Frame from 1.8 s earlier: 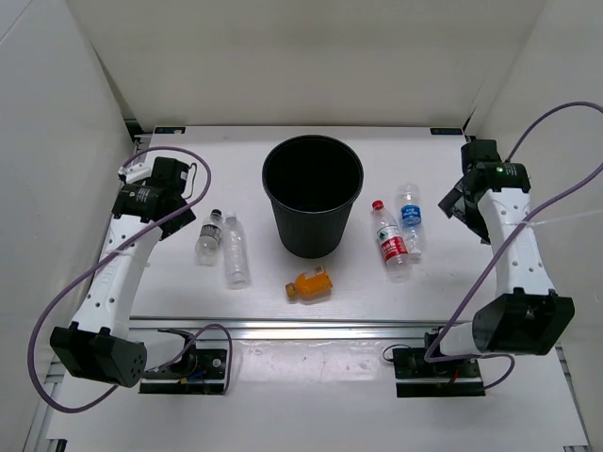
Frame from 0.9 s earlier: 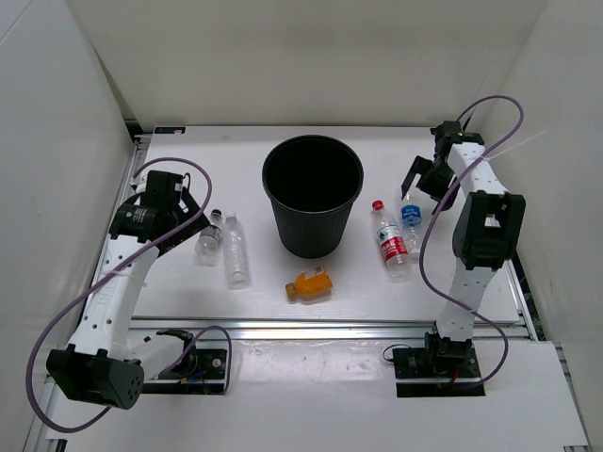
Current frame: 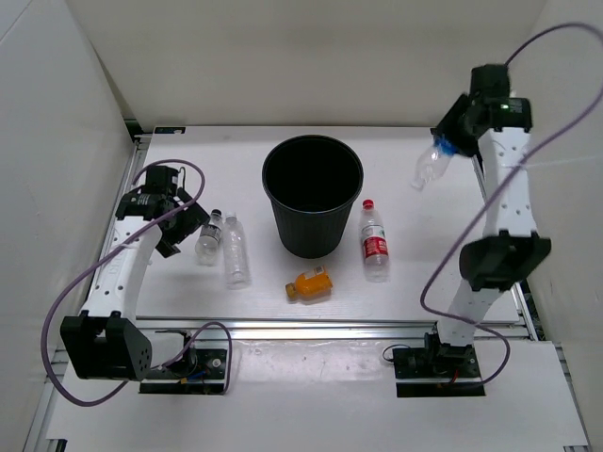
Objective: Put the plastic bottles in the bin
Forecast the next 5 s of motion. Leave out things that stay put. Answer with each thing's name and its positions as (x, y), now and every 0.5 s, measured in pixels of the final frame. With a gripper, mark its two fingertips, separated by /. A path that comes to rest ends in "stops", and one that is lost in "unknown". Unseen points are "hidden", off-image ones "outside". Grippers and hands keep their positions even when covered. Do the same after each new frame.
blue-label clear bottle: (441, 152) (363, 178) (318, 193) (309, 192) (314, 193) (311, 193) (309, 194) (313, 195) (315, 195) (315, 195) hidden
red-label clear bottle: (374, 241) (378, 239) (381, 237) (378, 242) (376, 249) (406, 179) (343, 143) (307, 177) (303, 189) stops
small black-cap bottle: (209, 237) (209, 237) (209, 237) (209, 237) (209, 237) (209, 237) (209, 237) (209, 237) (208, 234) (201, 198) (256, 182)
robot's left gripper: (178, 249)/(204, 226) (184, 248)/(209, 226) (186, 247)/(211, 225) (188, 248)/(213, 226) (188, 249)/(213, 228) (189, 251)/(213, 229) (197, 244)/(222, 223) (194, 245)/(222, 229) (189, 236)/(217, 225) (192, 236)/(209, 227) (236, 129)/(255, 117)
robot's right gripper: (436, 139)/(454, 152) (321, 126)/(350, 133) (399, 157)/(431, 172) (375, 219)/(404, 229) (359, 242)/(383, 251) (394, 229)/(411, 236) (349, 94)/(370, 97) (321, 148)/(354, 145) (339, 169)/(373, 164) (341, 170)/(376, 164) (337, 171)/(370, 166)

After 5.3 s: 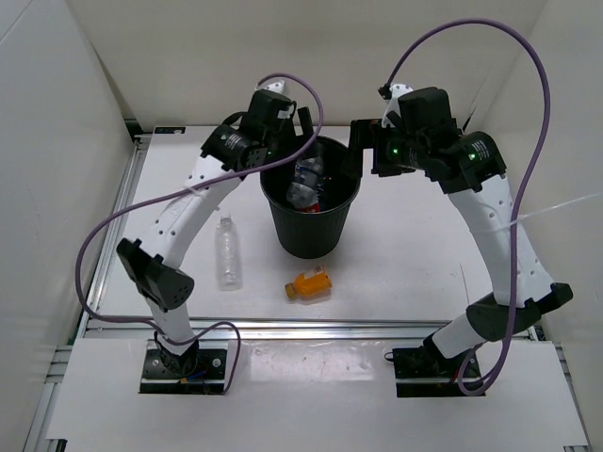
small black-cap bottle: (306, 181) (321, 198) hidden hidden hidden hidden hidden hidden hidden hidden hidden
white-cap clear bottle: (227, 250) (226, 250) (227, 250) (230, 218) (264, 119) (322, 175) stops
orange juice bottle: (310, 284) (310, 284) (310, 284) (310, 284) (310, 284) (310, 284) (310, 284) hidden (306, 292) (291, 190) (295, 172)
robot's left gripper: (282, 156)/(315, 148) (183, 211)/(209, 190) (207, 247)/(234, 234) (216, 231)/(229, 223) (273, 121)/(291, 113) (280, 147)/(315, 139) (159, 250)/(180, 220) (173, 310)/(189, 279) (174, 309)/(189, 278) (175, 308)/(186, 276) (176, 308)/(191, 277)
robot's right gripper: (343, 166)/(379, 163) (358, 170)/(395, 168) (346, 175)/(381, 173) (345, 175)/(379, 173) (343, 175)/(378, 173) (360, 169)/(396, 170) (273, 262)/(290, 232) (310, 307)/(317, 275) (308, 304)/(312, 282) (249, 236)/(266, 211) (282, 174)/(308, 160)

